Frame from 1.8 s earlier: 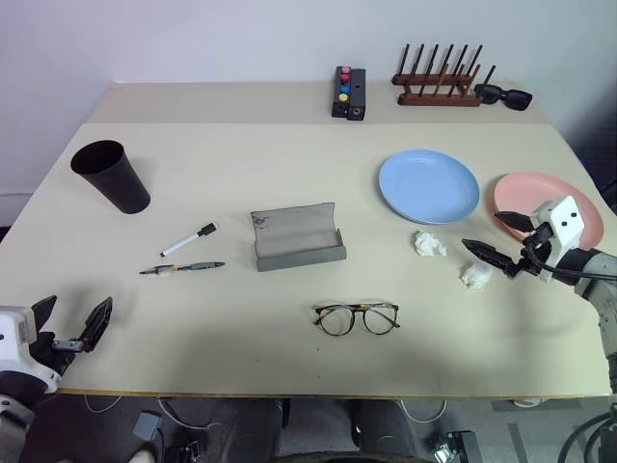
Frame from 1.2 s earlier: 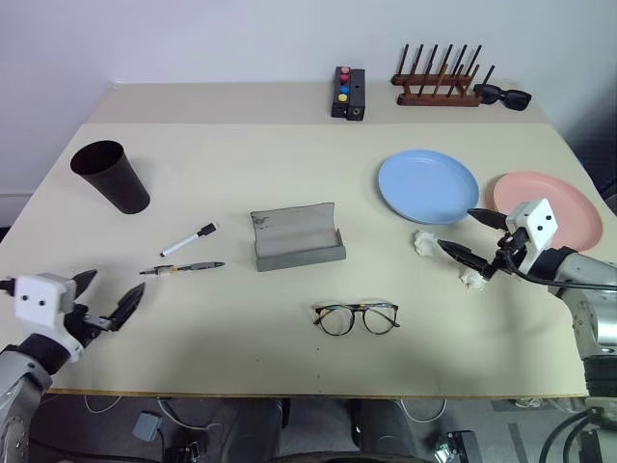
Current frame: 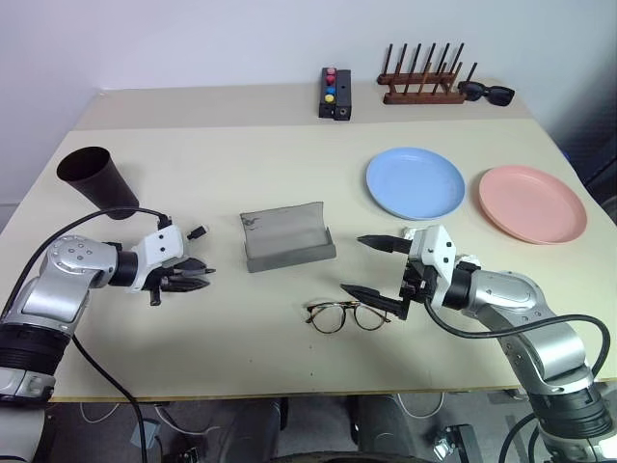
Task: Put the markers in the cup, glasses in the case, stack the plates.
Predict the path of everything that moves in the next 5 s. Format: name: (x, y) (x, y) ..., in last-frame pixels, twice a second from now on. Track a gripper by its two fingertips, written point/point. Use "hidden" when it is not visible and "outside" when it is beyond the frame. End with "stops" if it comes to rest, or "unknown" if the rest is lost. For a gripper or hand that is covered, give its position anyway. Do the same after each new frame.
black and clear pen: (172, 276) (129, 210) (64, 100) (40, 108) (58, 125) (65, 138) (65, 141) hidden hidden (64, 184) (63, 185)
white marker with black cap: (178, 242) (176, 243) (176, 243) (175, 242) (176, 241) (176, 241) (176, 241) (176, 241) (174, 242) (164, 246) (156, 256)
grey glasses case: (286, 237) (284, 237) (284, 237) (284, 236) (284, 236) (284, 236) (284, 236) (284, 236) (282, 236) (275, 236) (274, 236)
pink plate: (532, 204) (530, 203) (529, 203) (527, 204) (528, 204) (528, 204) (528, 204) (528, 204) (526, 202) (515, 198) (513, 197)
left gripper: (206, 266)/(210, 284) (149, 183)/(152, 187) (55, 56)/(61, 57) (14, 72)/(22, 70) (39, 93)/(46, 91) (45, 107)/(53, 105) (42, 112)/(56, 110) (43, 112)/(83, 113) (121, 116)/(167, 138) (185, 218)/(208, 240) (187, 232)/(192, 238)
right gripper: (357, 238)/(340, 286) (346, 237)/(331, 285) (330, 227)/(314, 276) (310, 221)/(293, 270) (309, 214)/(289, 264) (308, 197)/(287, 246) (308, 197)/(287, 246) (308, 197)/(287, 246) (310, 198)/(289, 247) (314, 197)/(293, 246) (314, 200)/(293, 248)

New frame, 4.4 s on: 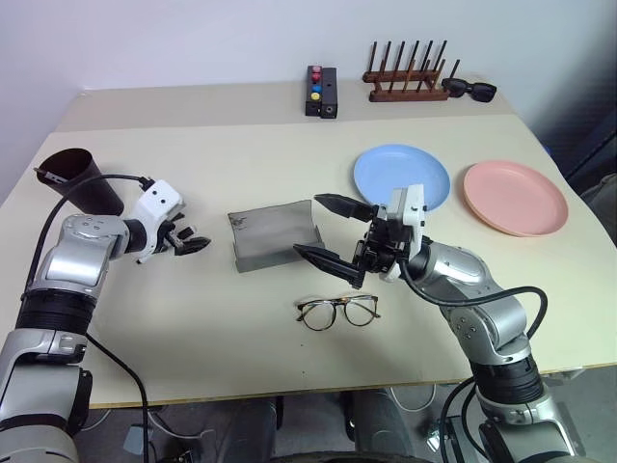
black and clear pen: (65, 184) (63, 185) (66, 183) hidden hidden hidden hidden hidden hidden (81, 172) (82, 171)
white marker with black cap: (166, 244) (158, 254) (125, 222) (58, 151) (41, 132) (52, 142) (56, 145) hidden hidden hidden hidden
left gripper: (184, 215)/(211, 240) (186, 229)/(195, 238) (142, 194)/(147, 196) (46, 116)/(54, 114) (19, 95)/(30, 93) (31, 106)/(41, 103) (34, 110)/(45, 107) (17, 112)/(56, 108) (52, 154)/(92, 156) (117, 222)/(148, 236) (191, 237)/(216, 267)
right gripper: (314, 197)/(293, 245) (314, 200)/(293, 248) (312, 202)/(291, 251) (307, 204)/(286, 253) (306, 205)/(284, 253) (306, 205)/(284, 253) (306, 205)/(284, 253) (306, 205)/(284, 253) (347, 206)/(325, 252) (416, 209)/(392, 250) (453, 222)/(427, 260)

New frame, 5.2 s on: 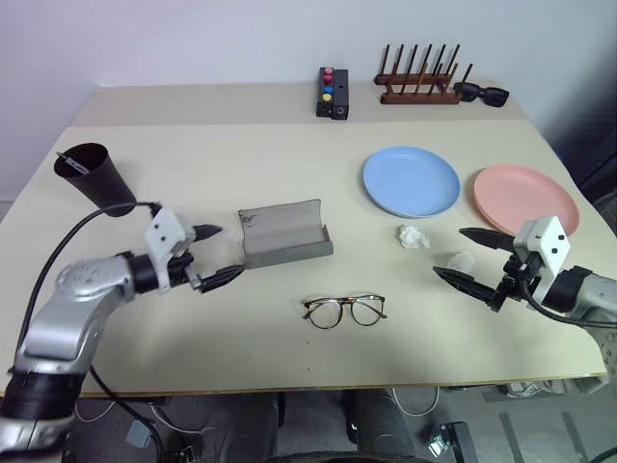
grey glasses case: (284, 234) (281, 240) (276, 246) (274, 261) stops
tortoiseshell eyeglasses: (344, 311) (343, 311) (341, 311) (343, 311) (344, 311) (342, 311) (344, 312) (348, 315) (344, 288) (294, 231) (274, 256)
left gripper: (222, 229)/(246, 266) (254, 241)/(266, 264) (269, 272)/(274, 278) (266, 273)/(271, 292) (285, 246)/(288, 278) (349, 283)/(341, 314) (351, 298)/(344, 323) (353, 304)/(351, 309) (345, 279)/(344, 284) (294, 224)/(293, 229) (276, 251)/(275, 256)
right gripper: (459, 230)/(433, 267) (428, 238)/(401, 277) (398, 245)/(371, 287) (390, 248)/(365, 289) (390, 242)/(364, 283) (407, 257)/(381, 296) (417, 270)/(391, 308) (418, 263)/(392, 301) (426, 252)/(399, 291) (421, 252)/(396, 292) (386, 256)/(364, 299)

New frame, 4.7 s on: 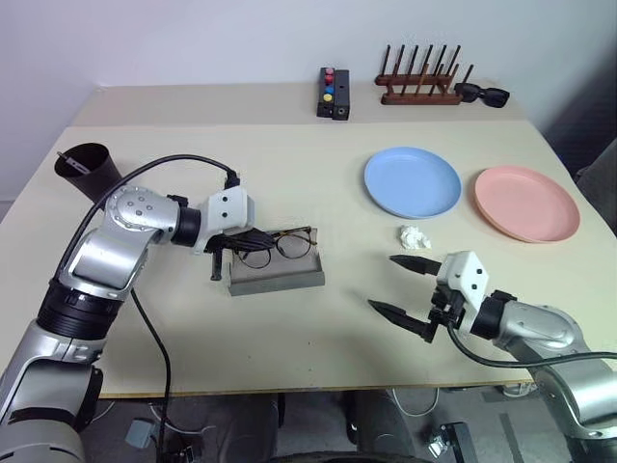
grey glasses case: (276, 262) (274, 262) (274, 264) (273, 268) (273, 272) stops
tortoiseshell eyeglasses: (275, 246) (274, 263) (273, 271) hidden hidden hidden hidden hidden hidden hidden hidden
pink plate: (527, 204) (524, 203) (523, 203) (523, 203) (523, 203) (523, 203) (522, 202) (520, 201) (519, 200) (479, 186) (440, 171)
left gripper: (276, 240)/(275, 245) (276, 258)/(275, 263) (281, 246)/(278, 276) (276, 256)/(274, 277) (272, 266)/(271, 278) (269, 274)/(268, 279) (270, 263)/(270, 267) (272, 251)/(272, 255) (276, 244)/(277, 248) (279, 241)/(280, 245) (282, 237)/(283, 241)
right gripper: (389, 258)/(367, 300) (384, 256)/(362, 298) (385, 256)/(362, 297) (381, 255)/(359, 297) (376, 254)/(356, 298) (373, 254)/(353, 298) (413, 234)/(390, 267) (453, 215)/(427, 235) (486, 206)/(460, 216) (451, 199)/(433, 208) (416, 192)/(406, 199)

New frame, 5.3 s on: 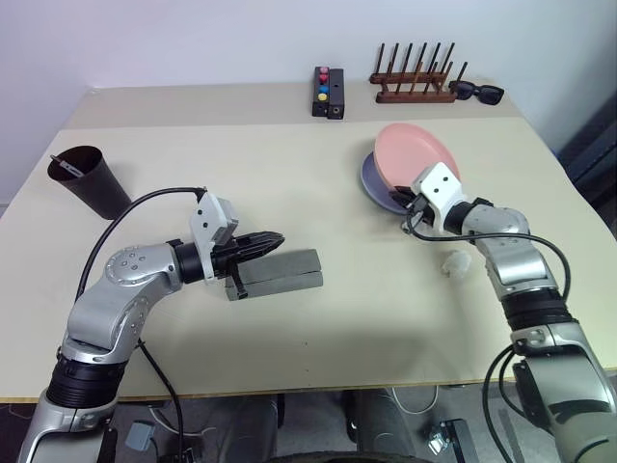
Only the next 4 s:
pink plate: (416, 163) (405, 175) stops
crumpled white tissue: (416, 229) (416, 229) (416, 229) (421, 222) (422, 185) stops
crumpled white tissue: (456, 263) (455, 263) (454, 263) (457, 264) (459, 265) (460, 266) (453, 257) (435, 215) (424, 192)
left gripper: (283, 235)/(284, 239) (285, 231)/(286, 235) (285, 228)/(286, 231) (289, 229)/(290, 233) (287, 236)/(288, 239) (290, 244)/(292, 247) (300, 251)/(302, 255) (287, 236)/(288, 240) (279, 228)/(280, 231)
right gripper: (395, 187)/(389, 194) (404, 197)/(390, 213) (422, 220)/(405, 234) (415, 214)/(411, 219) (423, 176)/(414, 183) (458, 188)/(432, 203) (455, 243)/(436, 258) (434, 205)/(423, 214) (419, 189)/(414, 193)

